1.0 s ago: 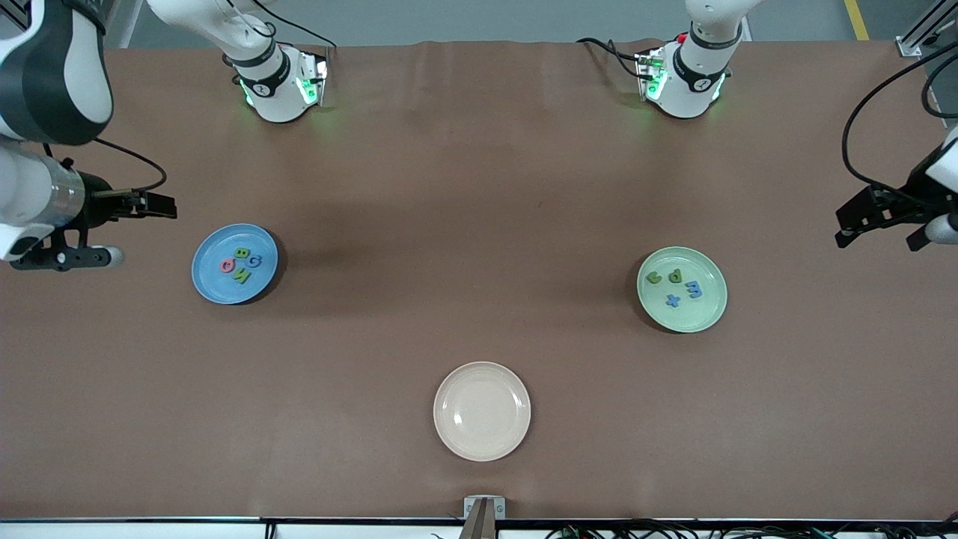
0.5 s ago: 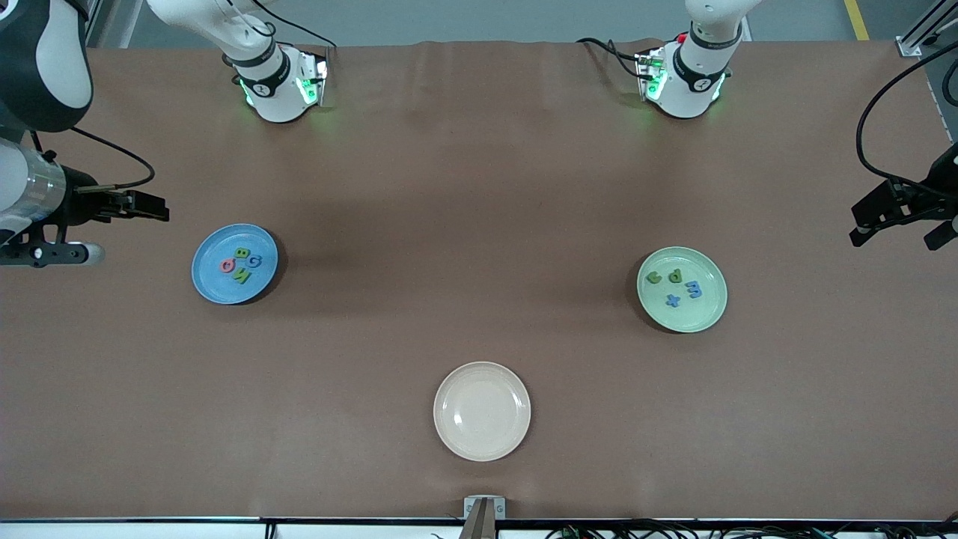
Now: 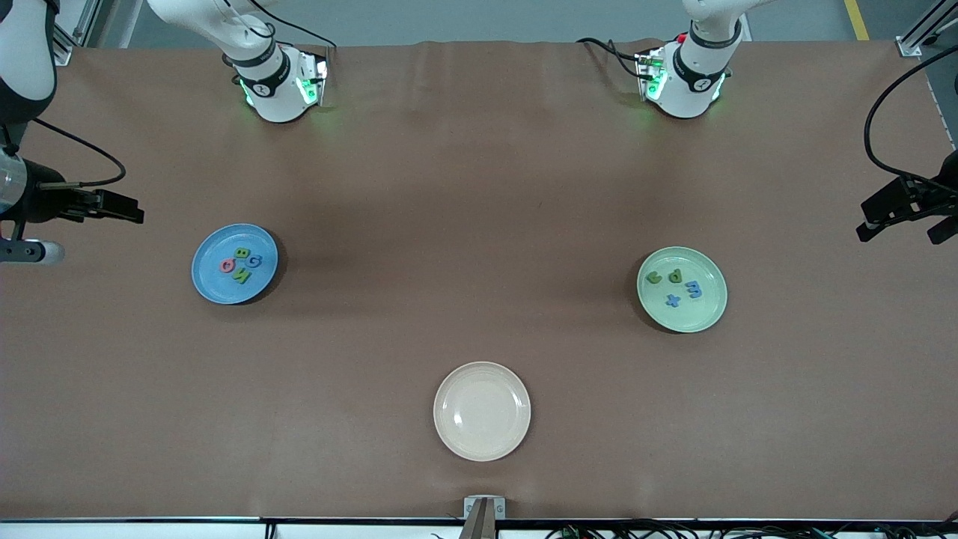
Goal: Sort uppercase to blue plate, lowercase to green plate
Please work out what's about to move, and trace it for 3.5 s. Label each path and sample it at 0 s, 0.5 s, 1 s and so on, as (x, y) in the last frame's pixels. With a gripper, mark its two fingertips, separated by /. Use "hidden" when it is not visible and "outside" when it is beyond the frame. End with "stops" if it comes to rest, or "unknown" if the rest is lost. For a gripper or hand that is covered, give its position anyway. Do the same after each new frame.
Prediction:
robot's left gripper: (862, 238)/(928, 239) (849, 234)/(914, 237) (847, 233)/(913, 237) (844, 229)/(909, 232) (844, 223)/(910, 227) (825, 217)/(890, 218) (831, 216)/(896, 216) (826, 209)/(890, 210)
robot's right gripper: (86, 216)/(141, 217) (78, 216)/(133, 218) (54, 220)/(114, 221) (41, 206)/(102, 207) (35, 192)/(95, 195) (41, 192)/(101, 193) (42, 185)/(103, 184) (53, 175)/(113, 173)

